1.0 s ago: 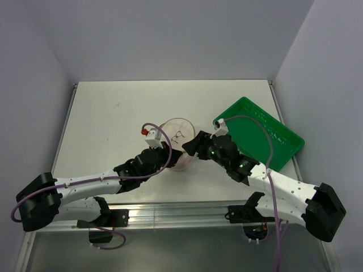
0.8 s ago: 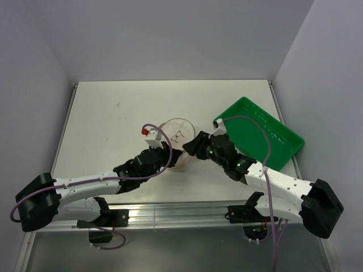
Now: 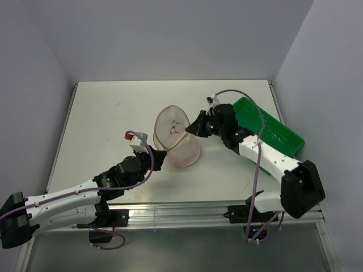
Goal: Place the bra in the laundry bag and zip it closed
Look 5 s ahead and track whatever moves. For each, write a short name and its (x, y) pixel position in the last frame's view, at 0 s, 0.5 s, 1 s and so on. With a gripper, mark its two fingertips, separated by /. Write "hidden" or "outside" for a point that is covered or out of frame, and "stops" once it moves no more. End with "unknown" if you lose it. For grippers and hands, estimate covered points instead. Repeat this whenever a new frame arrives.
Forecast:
white mesh laundry bag: (177, 137) (172, 146) (175, 152) (176, 153) (179, 151) (176, 152) (174, 154) (177, 154) (178, 153) (175, 153) (173, 155)
robot's left gripper: (165, 151)/(166, 152) (172, 153)/(173, 153) (182, 154)/(182, 154) (182, 155)/(183, 155) (182, 157)/(183, 157) (162, 161)/(162, 161) (166, 158)/(167, 158) (177, 160)/(178, 160) (175, 160)/(175, 160) (157, 160)/(157, 160) (169, 157)/(170, 158)
robot's right gripper: (187, 129)/(187, 129) (184, 143)/(196, 143) (184, 154)/(192, 156) (186, 148)/(193, 151) (191, 146)/(191, 146) (193, 134)/(193, 134) (180, 148)/(192, 148) (182, 156)/(193, 157) (187, 151)/(187, 151) (188, 138)/(192, 139) (176, 156)/(186, 156)

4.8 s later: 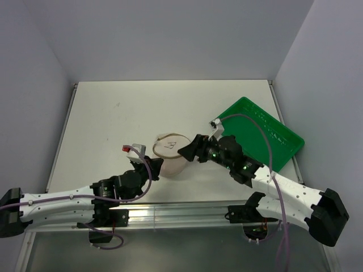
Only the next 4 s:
white mesh laundry bag: (172, 155) (175, 155) (172, 152) (163, 156) (163, 157) (164, 157) (163, 147) (164, 140) (163, 141)
robot's left gripper: (162, 158)/(162, 159) (174, 160)/(175, 160) (169, 162)/(170, 162) (154, 162)/(155, 162) (165, 161)/(165, 161) (166, 162)/(166, 162) (156, 161)/(163, 162) (141, 143)/(161, 146) (123, 148)/(144, 150)
robot's right gripper: (179, 150)/(189, 150) (178, 154)/(187, 155) (184, 151)/(184, 151) (180, 138)/(184, 138) (174, 157)/(186, 156) (174, 152)/(174, 152) (171, 140)/(172, 140) (172, 123)/(186, 124) (210, 131)/(223, 128)

